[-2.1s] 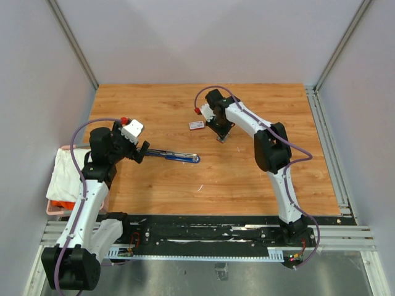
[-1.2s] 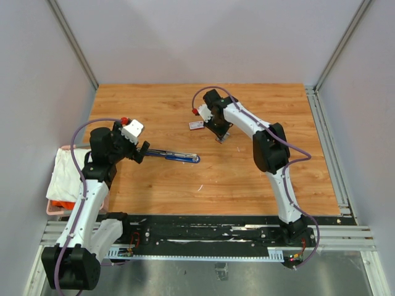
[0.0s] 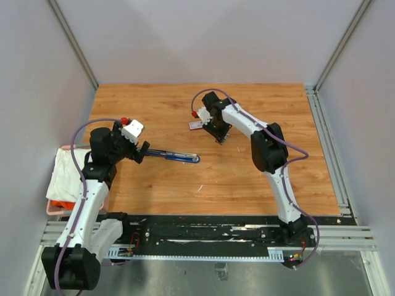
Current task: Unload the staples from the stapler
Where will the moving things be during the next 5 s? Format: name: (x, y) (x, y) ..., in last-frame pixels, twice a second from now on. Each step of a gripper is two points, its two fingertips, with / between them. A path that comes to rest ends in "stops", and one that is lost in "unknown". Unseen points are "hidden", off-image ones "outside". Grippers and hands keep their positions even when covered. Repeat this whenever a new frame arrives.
robot's left gripper: (130, 133)/(148, 146) (130, 133)/(148, 147) (130, 134)/(148, 147) (130, 134)/(148, 147) (130, 134)/(148, 147) (130, 134)/(148, 147) (130, 134)/(148, 147) (130, 134)/(148, 147) (130, 134)/(148, 147) (131, 134)/(148, 148) (135, 127)/(152, 141)
robot's right gripper: (220, 142)/(222, 138) (219, 141)/(222, 137) (217, 141)/(222, 135) (217, 144)/(222, 138) (217, 145)/(222, 139) (217, 145)/(222, 139) (217, 145)/(221, 140) (218, 144)/(220, 141) (217, 145)/(221, 140) (220, 136)/(226, 128) (239, 134)/(252, 123)

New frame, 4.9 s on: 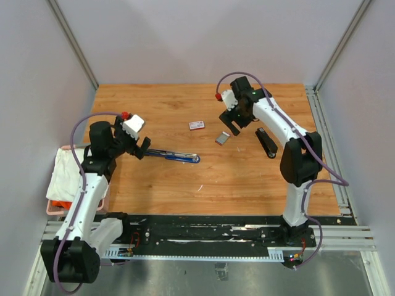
black stapler: (266, 142) (266, 142) (266, 142) (266, 142) (266, 142) (258, 153) (242, 165) (234, 167) stops
robot's left gripper: (133, 129)/(151, 143) (157, 125)/(171, 142) (179, 124)/(190, 144) (181, 126)/(191, 145) (182, 127)/(192, 146) (183, 127)/(193, 146) (186, 122)/(195, 142) (187, 126)/(194, 148) (194, 132)/(197, 154) (226, 145)/(224, 167) (245, 156)/(240, 176)
robot's right gripper: (235, 134)/(247, 122) (264, 136)/(278, 128) (270, 144)/(281, 138) (269, 145)/(277, 141) (269, 147)/(274, 145) (265, 155)/(268, 152) (249, 170)/(251, 165) (241, 169)/(242, 163) (242, 166)/(247, 151) (268, 158)/(279, 145) (284, 155)/(299, 146)

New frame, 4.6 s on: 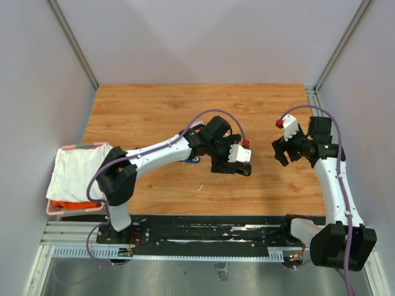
black stapler: (233, 166) (233, 166) (234, 167) (235, 166) (236, 166) (235, 163) (232, 158) (232, 158) (229, 159) stops
robot's left gripper: (233, 150)/(229, 172) (244, 158)/(239, 177) (245, 162)/(241, 176) (245, 164)/(243, 173) (245, 166)/(244, 171) (248, 148)/(248, 154) (239, 152)/(240, 158) (239, 151)/(240, 156) (238, 150)/(239, 155) (234, 152)/(235, 158) (235, 153)/(236, 158)
robot's right gripper: (276, 156)/(289, 145) (284, 155)/(299, 146) (284, 157)/(299, 147) (284, 156)/(300, 147) (283, 156)/(298, 147) (270, 154)/(281, 146) (262, 147)/(267, 143) (252, 156)/(257, 152) (251, 157)/(257, 156) (250, 154)/(256, 152) (244, 156)/(249, 154)

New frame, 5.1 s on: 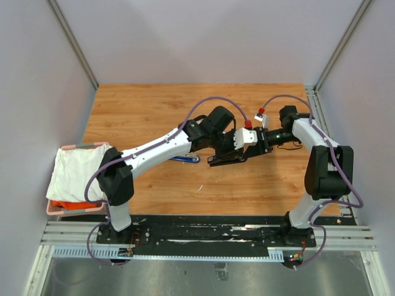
black stapler: (228, 160) (227, 160) (225, 160) (224, 161) (222, 164) (223, 166) (225, 169) stops
robot's left gripper: (235, 153)/(235, 158) (234, 152)/(235, 158) (233, 152)/(233, 157) (229, 154)/(230, 159) (227, 154)/(228, 160) (229, 149)/(232, 164) (231, 149)/(235, 167) (232, 147)/(237, 167) (235, 153)/(240, 169) (235, 155)/(238, 166) (236, 159)/(237, 164)
robot's right gripper: (243, 156)/(248, 155) (244, 156)/(248, 155) (242, 156)/(245, 157) (235, 157)/(236, 157) (233, 158)/(233, 158) (234, 157)/(234, 157) (236, 159)/(236, 159) (237, 160)/(238, 161) (238, 160)/(238, 161) stops

